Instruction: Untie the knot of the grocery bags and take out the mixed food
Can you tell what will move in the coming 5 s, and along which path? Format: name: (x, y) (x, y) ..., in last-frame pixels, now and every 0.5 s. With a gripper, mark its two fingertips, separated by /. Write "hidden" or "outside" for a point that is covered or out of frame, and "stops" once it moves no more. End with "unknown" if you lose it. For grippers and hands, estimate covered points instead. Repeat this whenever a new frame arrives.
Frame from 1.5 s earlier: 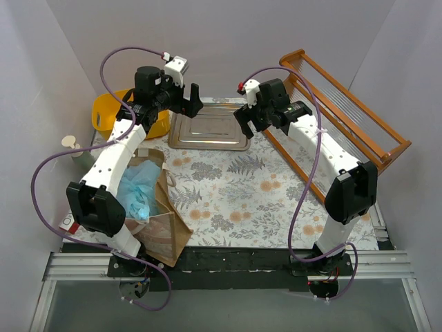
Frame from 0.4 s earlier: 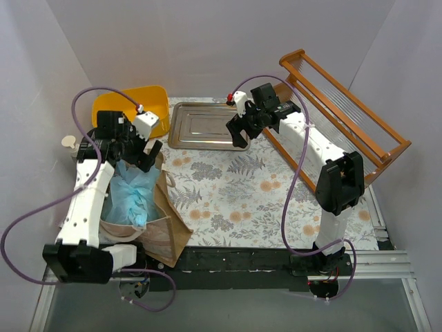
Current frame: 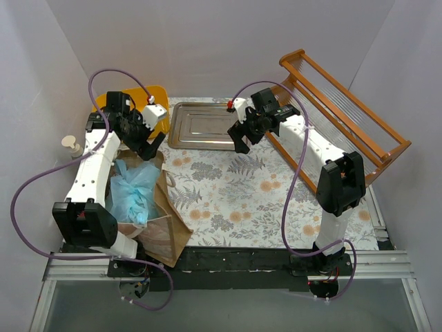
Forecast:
light blue plastic bag: (133, 192) (132, 188) (130, 184) (128, 180) (127, 166) (126, 165) (128, 166) (142, 133) (163, 86) (189, 114) (214, 147)
brown tote bag: (146, 210) (145, 203) (143, 196) (141, 190) (137, 177) stops
robot's left gripper: (138, 140)/(155, 155) (135, 147)/(150, 162) (139, 145)/(149, 157) (124, 147)/(125, 148) (106, 117)/(128, 126) (119, 143)/(140, 155) (129, 161)/(130, 162) (109, 81)/(110, 81) (150, 34)/(151, 35) (228, 126)/(228, 127) (234, 148)/(235, 149)
robot's right gripper: (236, 151)/(248, 136) (237, 153)/(248, 138) (239, 157)/(250, 142) (239, 158)/(250, 143) (217, 134)/(227, 115) (214, 131)/(224, 113) (216, 137)/(226, 120) (223, 141)/(235, 124) (242, 127)/(257, 113) (256, 116)/(274, 100) (266, 138)/(284, 122)

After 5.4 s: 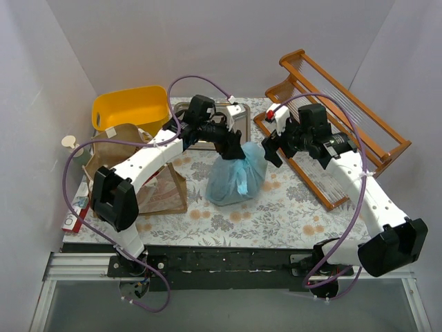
light blue plastic bag: (237, 176) (240, 180) (240, 182) (228, 185) (228, 185) (235, 181) (236, 181) (236, 181) (233, 169) (229, 148) (232, 168)
green netted melon: hidden hidden hidden hidden hidden hidden hidden hidden hidden (229, 154) (227, 178)
robot's left gripper: (240, 147)/(246, 158) (227, 154)/(237, 173) (237, 169)/(237, 169) (207, 152)/(216, 168) (222, 166)/(227, 180) (209, 171)/(209, 172) (203, 153)/(212, 168) (217, 155)/(225, 168) (224, 149)/(224, 149) (202, 119)/(203, 120) (186, 155)/(197, 174)
robot's right gripper: (265, 156)/(279, 139) (259, 168)/(270, 150) (263, 166)/(263, 166) (265, 180)/(277, 164) (247, 182)/(252, 161) (266, 164)/(266, 164) (266, 160)/(275, 150) (242, 167)/(249, 152) (262, 137)/(262, 137) (280, 119)/(280, 119) (276, 145)/(276, 145)

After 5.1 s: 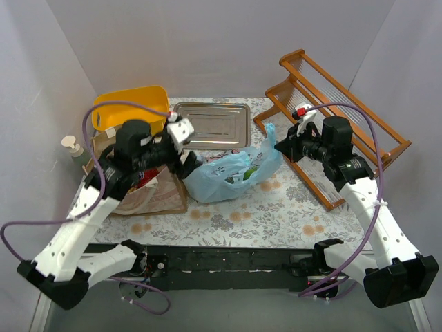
light blue plastic bag: (232, 172) (231, 170) (231, 169) (232, 170) (230, 168) (227, 164) (225, 165) (222, 168) (222, 171) (221, 172) (218, 175)
robot's left gripper: (190, 142)/(203, 162) (239, 125)/(250, 142) (234, 154)/(245, 172) (225, 147)/(234, 161) (227, 151)/(228, 152) (229, 126)/(230, 127) (229, 121)/(230, 122) (228, 118)/(229, 119) (223, 121)/(225, 123) (189, 128)/(208, 143) (173, 153)/(192, 169)
robot's right gripper: (275, 145)/(275, 145) (273, 141)/(273, 141) (275, 139)/(275, 139) (275, 143)/(275, 143) (276, 140)/(276, 140) (252, 135)/(256, 124) (237, 171)/(237, 171) (230, 224)/(229, 221) (235, 191)/(236, 185) (231, 183)/(236, 169) (223, 181)/(230, 165)

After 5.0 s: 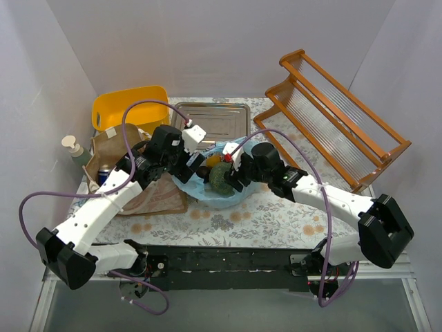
light blue plastic bag: (217, 175) (229, 168) (233, 163) (233, 160) (234, 162) (235, 168) (234, 172) (232, 174) (229, 176) (227, 175) (225, 175)
green netted melon: (224, 178) (235, 167) (237, 164) (236, 167) (236, 168) (238, 171) (240, 173) hidden hidden hidden (233, 180)
robot's left gripper: (173, 154)/(191, 170) (178, 150)/(197, 167) (185, 160)/(202, 177) (188, 160)/(205, 176) (189, 167)/(200, 177) (191, 174)/(199, 184) (198, 181)/(206, 188) (193, 199)/(193, 200) (188, 199)/(189, 200) stops
robot's right gripper: (224, 181)/(231, 165) (235, 168)/(246, 155) (236, 180)/(240, 169) (237, 205)/(238, 198) (235, 195)/(234, 189) (233, 194)/(231, 190) (230, 184)/(229, 181) (228, 187)/(226, 184) (227, 189)/(221, 183) (224, 187)/(223, 186) (229, 178)/(229, 178)

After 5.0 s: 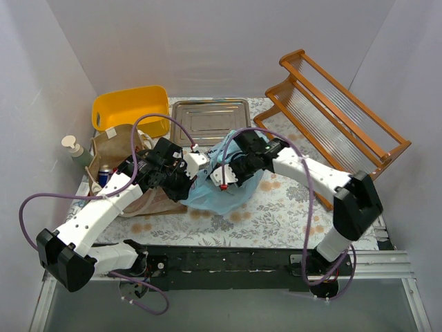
robot's left gripper: (187, 197)/(188, 198) (187, 197)/(188, 197) (179, 202)/(180, 203) (181, 203)/(182, 203) (181, 200)/(182, 201) (184, 202)/(184, 203) stops
robot's right gripper: (229, 178)/(229, 178) (221, 190)/(220, 186) (212, 193)/(212, 190) (212, 193)/(212, 193) (224, 185)/(224, 185) (223, 198)/(224, 197) (224, 197)/(224, 195) (230, 193)/(230, 193) (232, 190)/(232, 189) (236, 196)/(238, 190) (236, 192)/(236, 192)

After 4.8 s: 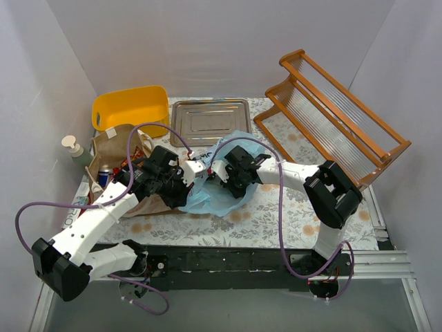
light blue plastic bag: (222, 176) (222, 181) (222, 184) (226, 185) stops
green netted melon: (232, 183) (233, 180) (224, 160) (210, 82) (205, 85) (202, 99) (204, 103) (208, 103) (196, 93) (148, 81) (123, 103)
robot's left gripper: (186, 204)/(186, 204) (186, 204)/(186, 204) (186, 205)/(187, 206) (185, 216)/(185, 217) (191, 132)/(202, 148) (171, 95)/(192, 104) (186, 86)/(202, 92) (199, 83)/(200, 83) (197, 77)/(199, 78) (135, 58)/(136, 58) (109, 86)/(110, 86)
robot's right gripper: (235, 196)/(235, 196) (238, 184)/(238, 184) (234, 153)/(234, 153) (225, 61)/(225, 61) (202, 75)/(202, 75) (207, 80)/(207, 80) (207, 82)/(207, 82) (207, 85)/(207, 85) (203, 92)/(214, 75) (214, 97)/(232, 74) (222, 118)/(238, 95)

